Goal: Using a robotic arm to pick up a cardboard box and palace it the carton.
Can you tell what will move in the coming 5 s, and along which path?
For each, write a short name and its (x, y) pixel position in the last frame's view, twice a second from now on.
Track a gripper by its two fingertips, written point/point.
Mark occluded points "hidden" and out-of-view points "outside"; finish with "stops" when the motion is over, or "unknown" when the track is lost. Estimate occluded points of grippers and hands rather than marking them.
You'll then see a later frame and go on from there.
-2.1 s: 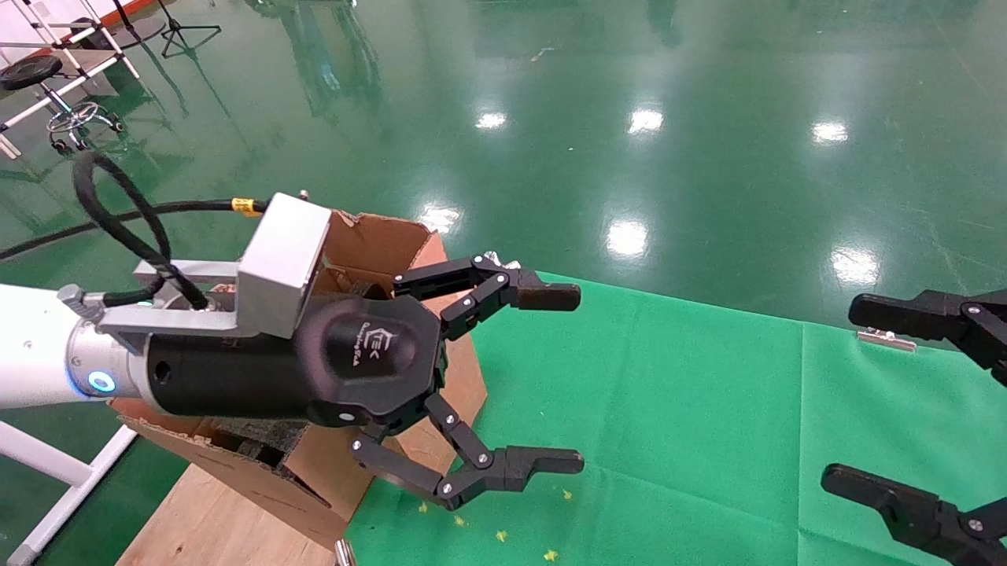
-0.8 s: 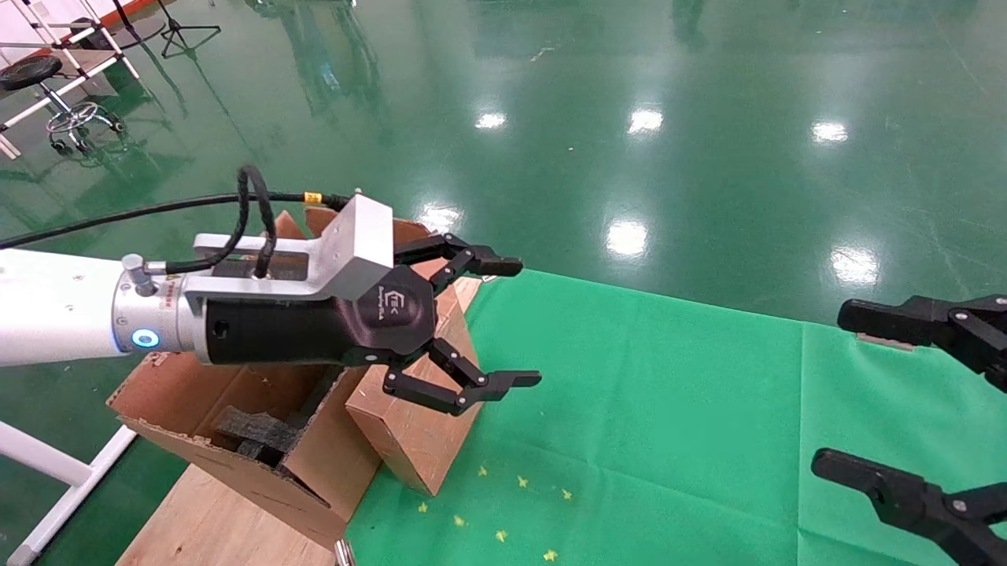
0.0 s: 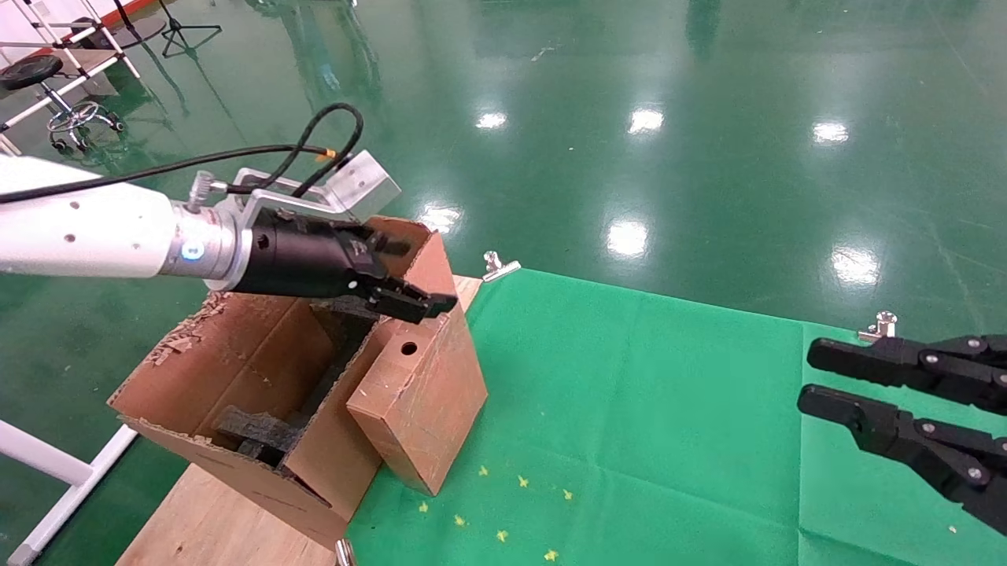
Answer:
small brown cardboard box: (417, 393) (417, 393) (417, 393) (417, 393) (417, 392) (419, 384) (412, 342) (295, 259) (233, 286) (242, 317) (254, 344)
robot's left gripper: (462, 312)/(433, 261) (452, 348)/(416, 308) (447, 364)/(411, 325) (444, 366)/(409, 326) (445, 363)/(413, 328) (443, 356)/(423, 335) (436, 250)/(426, 243) (309, 141)/(299, 135) (253, 222)/(244, 215) (249, 265)/(239, 258) (262, 306)/(253, 301)
robot's right gripper: (965, 453)/(973, 395) (962, 428)/(964, 415) (962, 425)/(964, 417) (963, 426)/(964, 416) (964, 445)/(971, 400) (981, 490)/(996, 373) (1005, 523)/outside outside stops

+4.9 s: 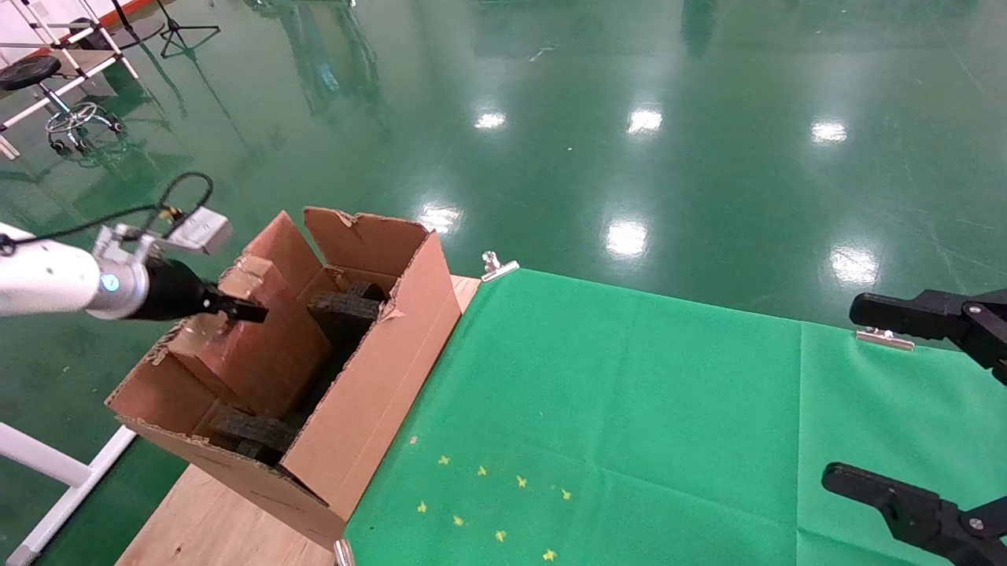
small brown cardboard box: (252, 341) (261, 355) (270, 369) (284, 381) (302, 392) (316, 401) (316, 401) (316, 401) hidden hidden hidden
robot's left gripper: (258, 297)/(249, 292) (277, 330)/(268, 324) (283, 337)/(273, 331) (284, 311)/(264, 299) (306, 259)/(271, 236) (351, 266)/(314, 236) (430, 288)/(399, 248) (501, 320)/(477, 262) (558, 384)/(546, 287) (574, 463)/(577, 317) (574, 454)/(575, 313)

